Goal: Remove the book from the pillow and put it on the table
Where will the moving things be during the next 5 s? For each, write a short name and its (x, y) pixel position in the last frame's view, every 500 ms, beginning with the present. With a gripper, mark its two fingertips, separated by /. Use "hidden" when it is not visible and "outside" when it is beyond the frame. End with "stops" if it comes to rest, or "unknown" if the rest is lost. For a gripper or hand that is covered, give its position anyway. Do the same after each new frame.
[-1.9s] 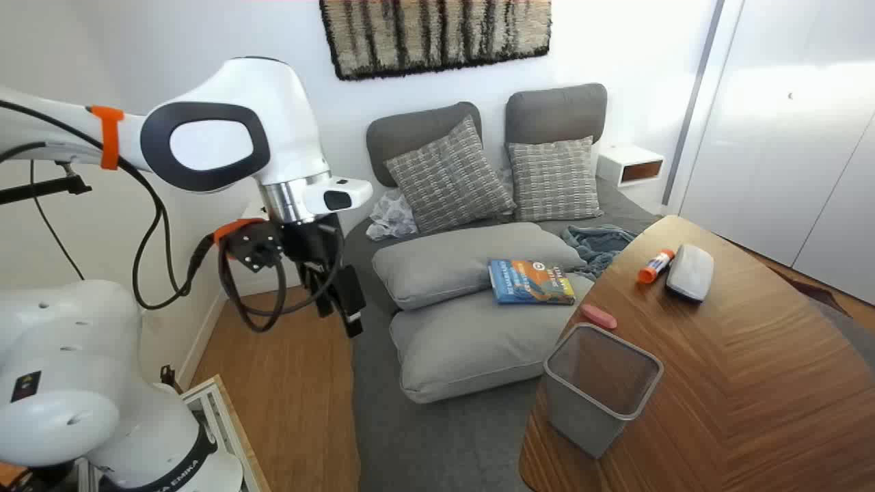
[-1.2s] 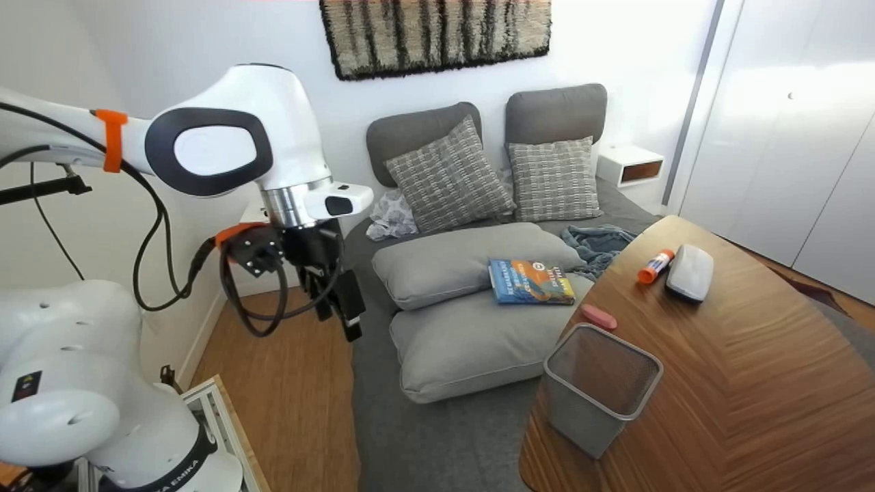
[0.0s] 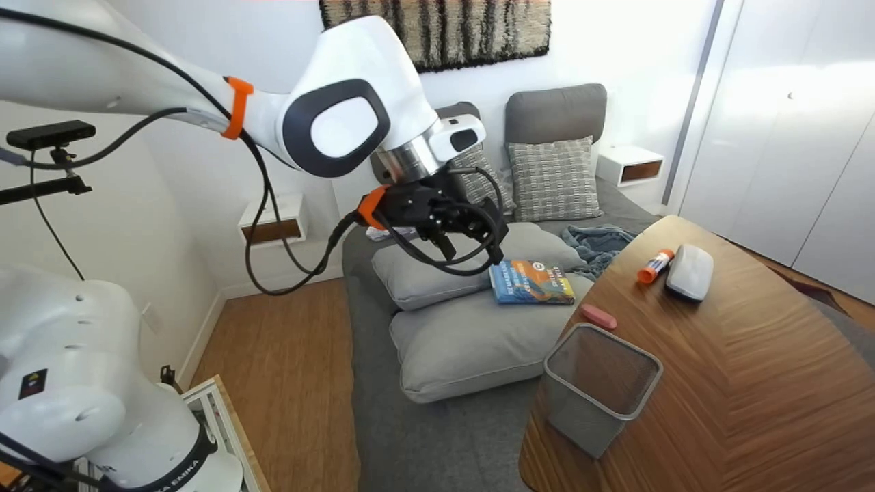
gripper: (498, 261)/(455, 258) (503, 260)/(459, 257) (525, 245)/(482, 242) (517, 218)/(477, 222) (493, 233)/(458, 236) (493, 234)/(458, 236) (485, 260)/(455, 266) (487, 262)/(460, 274) (486, 269)/(460, 282) (492, 271)/(467, 284) (499, 280)/(476, 291)

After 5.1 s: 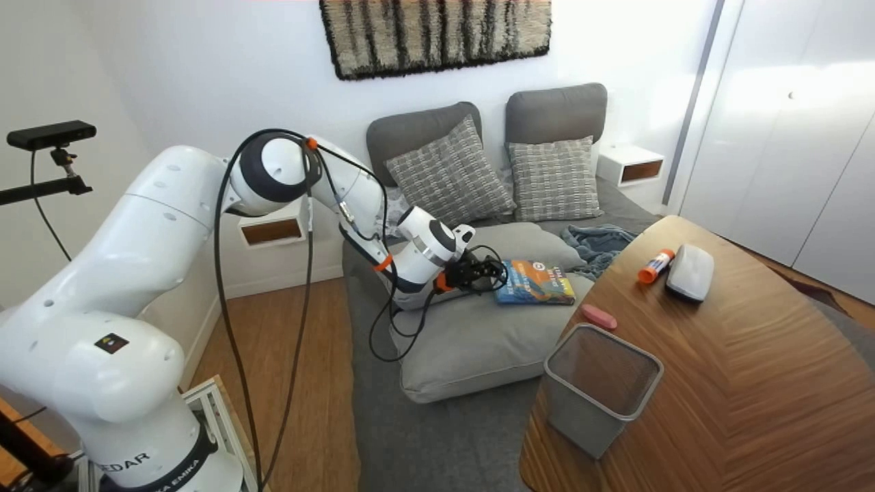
colorful blue book: (532, 282) (532, 282) (532, 282) (533, 282) (545, 280) (555, 276) (562, 247) (565, 199) (585, 183) (630, 203) (653, 217)
gripper: (503, 281)/(481, 292) (508, 280)/(486, 292) (510, 280)/(489, 293) (520, 277)/(502, 292) (528, 263)/(512, 280) (529, 262)/(521, 271) (535, 251)/(529, 258) (538, 191)/(534, 198) (548, 169)/(545, 178) (583, 195)/(579, 206) (598, 188)/(594, 204)

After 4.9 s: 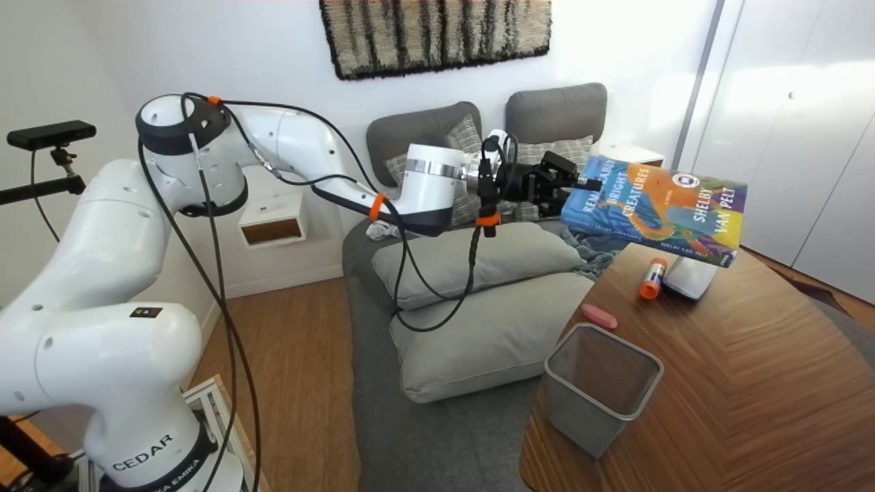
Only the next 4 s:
colorful blue book: (655, 210) (647, 235) (671, 249) (719, 251) (737, 275) (737, 330) (760, 374) (765, 388) (768, 399)
gripper: (598, 185)/(595, 200) (596, 204)/(592, 220) (605, 216)/(601, 232) (660, 208)/(651, 227) (673, 228)/(659, 245) (677, 270)/(660, 284) (703, 303)/(681, 315) (725, 318)/(681, 338) (709, 255)/(656, 282)

